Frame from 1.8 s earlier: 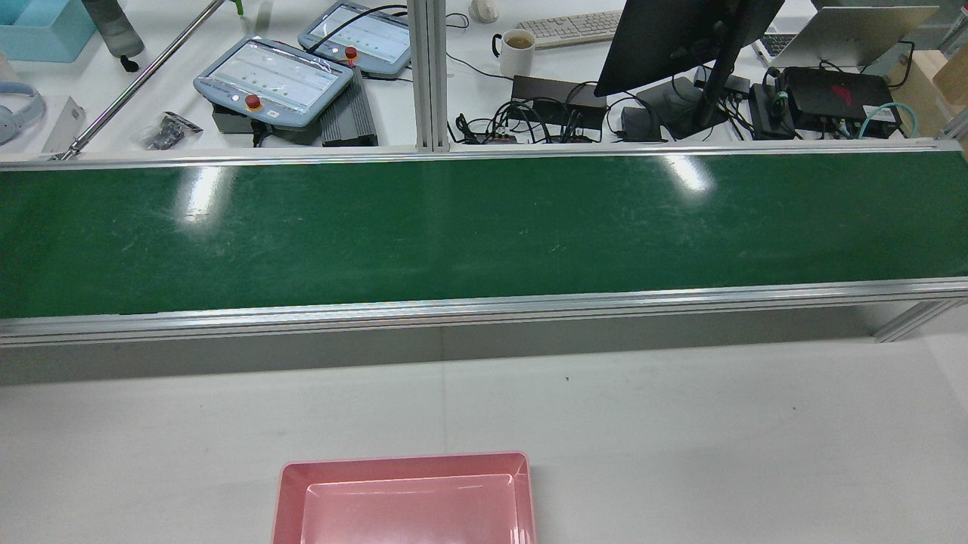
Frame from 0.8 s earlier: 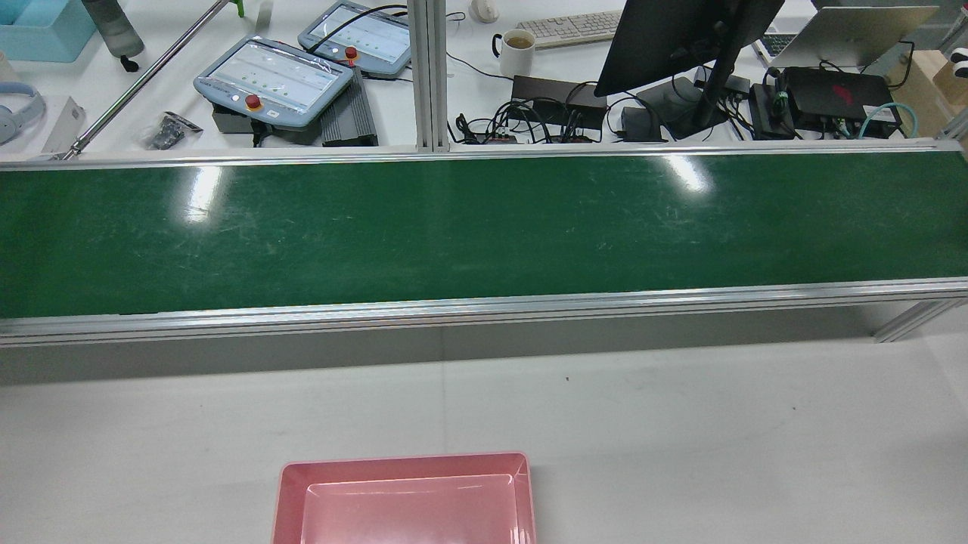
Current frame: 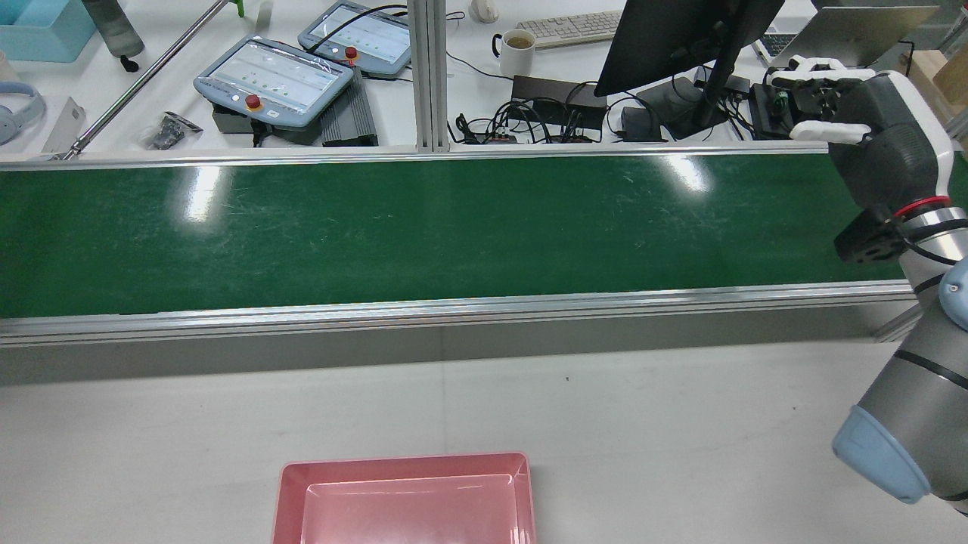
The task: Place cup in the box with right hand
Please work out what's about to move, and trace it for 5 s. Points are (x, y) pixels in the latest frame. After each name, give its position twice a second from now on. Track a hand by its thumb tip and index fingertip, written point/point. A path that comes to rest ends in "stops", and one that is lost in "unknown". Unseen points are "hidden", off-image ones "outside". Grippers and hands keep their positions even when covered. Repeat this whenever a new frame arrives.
light blue plastic cup: hidden hidden hidden hidden hidden (6, 192) (27, 191) (51, 190) (75, 189) (103, 187) (132, 187)
white five-fingered robot hand: (791, 131)/(773, 77) (716, 91)/(719, 61) (704, 76)/(699, 52) (695, 86)/(687, 59) (688, 110)/(681, 75) (681, 133)/(674, 91) (682, 143)/(673, 99) (685, 145)/(675, 104) (687, 146)/(677, 109) (686, 142)/(678, 102) (678, 143)/(683, 85)

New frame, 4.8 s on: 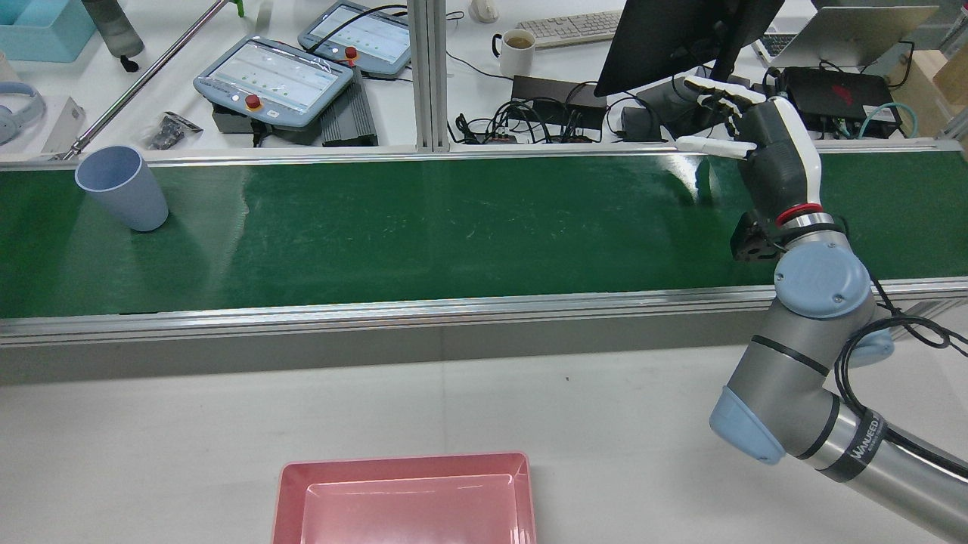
light blue plastic cup: (123, 187) (151, 187) (179, 186) (205, 185) (231, 185) (257, 184) (283, 182) (311, 181) (340, 180) (366, 180) (394, 180)
white five-fingered robot hand: (676, 144)/(684, 83) (682, 141)/(683, 88) (689, 138)/(682, 93) (691, 137)/(683, 91) (691, 136)/(685, 83) (693, 134)/(686, 81) (696, 127)/(689, 72) (700, 117)/(694, 57) (688, 109)/(673, 65) (631, 138)/(620, 97) (591, 152)/(584, 105)

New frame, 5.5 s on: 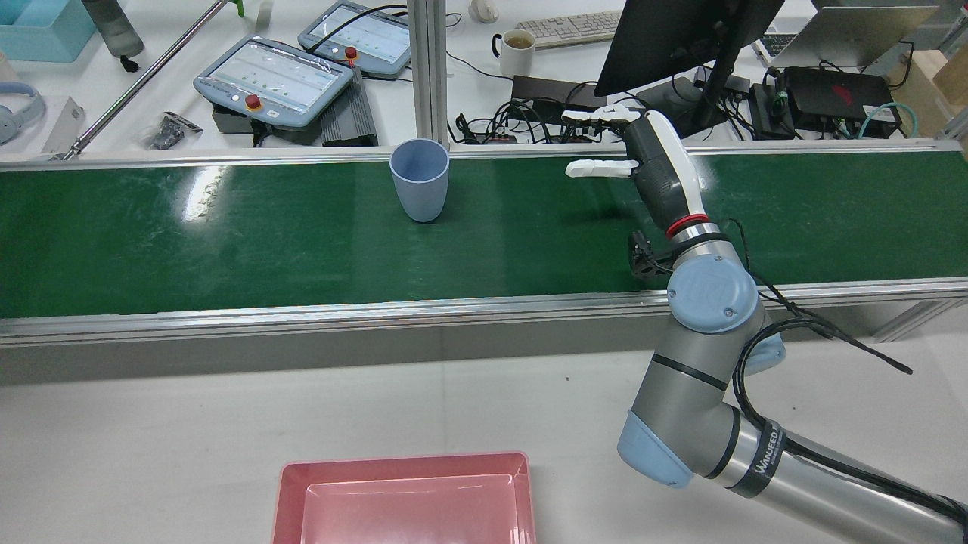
light blue plastic cup: (420, 178) (446, 177) (473, 177) (499, 176) (525, 175) (550, 175) (573, 174) (586, 175) (605, 164) (599, 166) (557, 210)
white five-fingered robot hand: (567, 169)/(563, 116) (560, 182)/(555, 130) (554, 189)/(550, 138) (549, 196)/(546, 145) (549, 200)/(550, 149) (552, 200)/(559, 148) (556, 204)/(572, 148) (560, 205)/(576, 148) (576, 197)/(586, 138) (571, 215)/(564, 142) (534, 283)/(503, 183)

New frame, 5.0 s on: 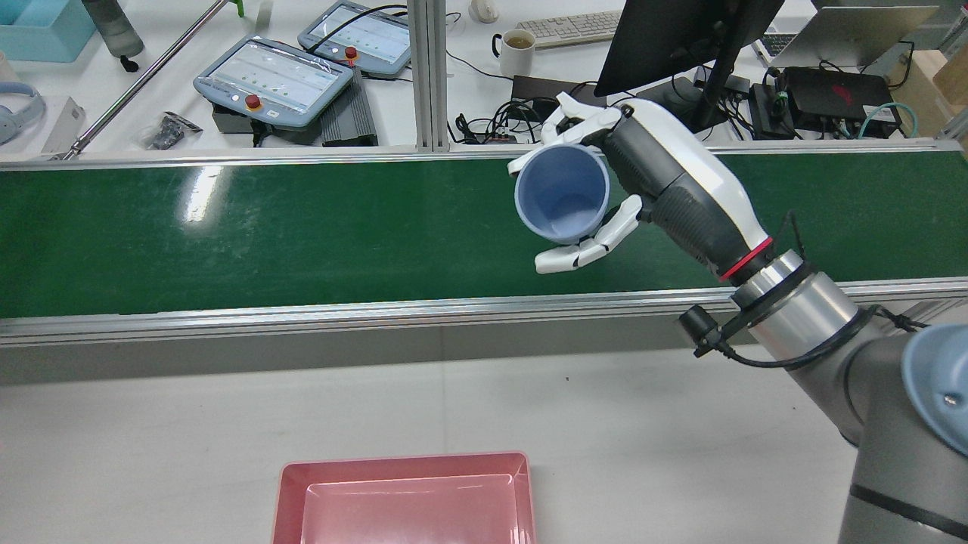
light blue plastic cup: (564, 193) (491, 364) (478, 462) (476, 468) (475, 474) (470, 473) (468, 474) (431, 504) (399, 530) hidden hidden
white five-fingered robot hand: (537, 264)/(510, 168) (508, 463)/(436, 334) (499, 542)/(428, 432) (486, 540)/(438, 435) (474, 536)/(448, 438) (455, 497)/(449, 433) (458, 511)/(455, 430) (477, 533)/(449, 436) (522, 502)/(469, 400) (594, 403)/(537, 305) (758, 184)/(720, 128)

